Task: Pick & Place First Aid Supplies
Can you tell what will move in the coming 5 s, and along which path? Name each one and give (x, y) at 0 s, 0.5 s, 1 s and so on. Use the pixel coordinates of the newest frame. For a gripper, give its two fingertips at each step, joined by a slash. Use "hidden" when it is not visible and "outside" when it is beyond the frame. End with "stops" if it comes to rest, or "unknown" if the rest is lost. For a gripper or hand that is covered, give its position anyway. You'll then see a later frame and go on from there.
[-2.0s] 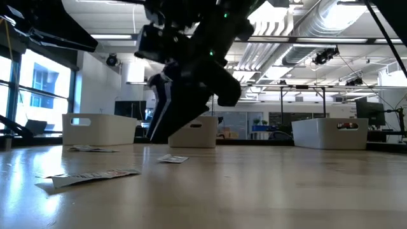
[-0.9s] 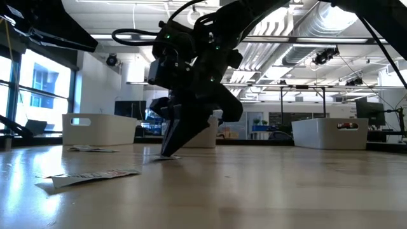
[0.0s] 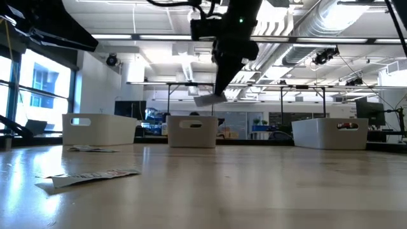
small white square packet: (211, 99) (216, 97) (228, 98) (265, 96) (310, 102) (327, 112) hidden hidden hidden hidden hidden
robot's left gripper: (95, 45)/(97, 40) (101, 40)/(105, 36) (114, 72)/(123, 74) (129, 81)/(139, 84) (140, 95)/(149, 98) (143, 98)/(152, 99) stops
robot's right gripper: (216, 95)/(216, 95) (224, 91)/(224, 91) (231, 94)/(231, 94) (270, 83)/(270, 83) (323, 93)/(323, 93) (330, 112)/(330, 112) (328, 113)/(332, 110) (284, 88)/(291, 91) (285, 70)/(291, 78) outside outside

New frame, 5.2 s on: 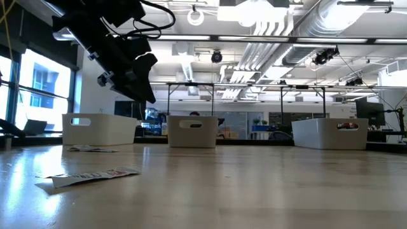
wrapped adhesive bandage: hidden hidden hidden hidden (401, 172) (308, 159) stops
robot's right gripper: outside outside outside outside (377, 177)/(376, 177) (291, 151)/(291, 151) (288, 111)/(288, 111) (335, 125)/(333, 123) (338, 134)/(340, 132) (319, 151)/(325, 152) (316, 153)/(322, 154)

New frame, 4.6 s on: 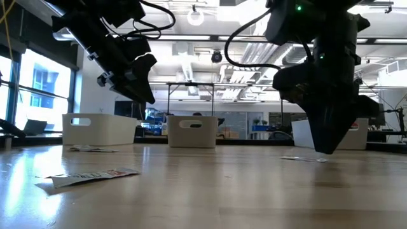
wrapped adhesive bandage: (305, 159) (305, 159) (306, 159) (309, 156) (317, 107) (314, 95) (314, 118) hidden hidden hidden hidden
robot's right gripper: (319, 152)/(326, 154) (318, 155)/(324, 156) (325, 167)/(330, 167) (332, 167)/(332, 167) (333, 102)/(333, 102) (328, 87)/(328, 87) (325, 112)/(325, 112) (333, 118)/(336, 117) (298, 96)/(306, 92) (213, 87)/(219, 92) (134, 76)/(132, 85)

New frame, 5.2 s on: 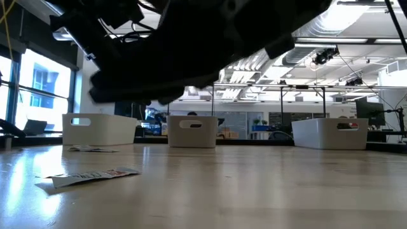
wrapped bandage with red and black print: (94, 176) (94, 176) (148, 171) (238, 163) (273, 160) (270, 160) (267, 160) (267, 160) (267, 159) (268, 158) (272, 151)
robot's right gripper: (98, 84)/(96, 94) (79, 142)/(76, 143) (132, 185)/(131, 182) (259, 165)/(254, 162) (276, 116)/(277, 115) (288, 148)/(293, 148) (284, 160)/(289, 160) (273, 156)/(277, 156) (269, 160)/(272, 161) stops

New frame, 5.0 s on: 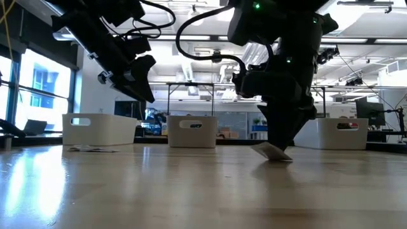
wrapped bandage with red and black print: (272, 151) (279, 121) (299, 95) (313, 95) (319, 97) (323, 100) (324, 109) (324, 116) hidden hidden hidden
robot's right gripper: (270, 161)/(270, 161) (277, 114)/(277, 114) (302, 79)/(302, 79) (317, 86)/(317, 86) (325, 88)/(325, 88) (327, 89)/(327, 89) (326, 99)/(326, 99) (326, 108)/(326, 108) (322, 115)/(322, 115) (333, 123)/(336, 120) (310, 93)/(316, 90)

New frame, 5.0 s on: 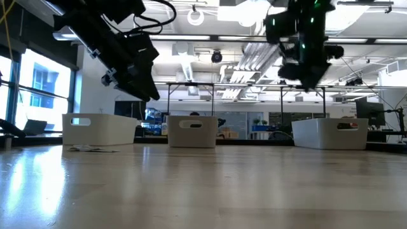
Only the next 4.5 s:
flat white bandage packet: (97, 150) (97, 150) (97, 150) (110, 150) (128, 150) (132, 150) (170, 151) (182, 152) (184, 152) (189, 153)
robot's left gripper: (148, 99)/(157, 98) (121, 108)/(129, 107) (105, 131)/(112, 135) (115, 145)/(122, 150) (137, 137)/(144, 140) (107, 140)/(113, 145) (150, 150)/(157, 154) (158, 151)/(165, 155) (162, 148)/(169, 152) (173, 120)/(180, 123)
robot's right gripper: (310, 93)/(316, 90) (245, 67)/(250, 69) (235, 45)/(237, 51) (233, 40)/(235, 46) (232, 45)/(234, 51) (232, 46)/(234, 52) (222, 82)/(223, 84) (198, 149)/(196, 143) (205, 156)/(202, 150) (210, 162)/(207, 157)

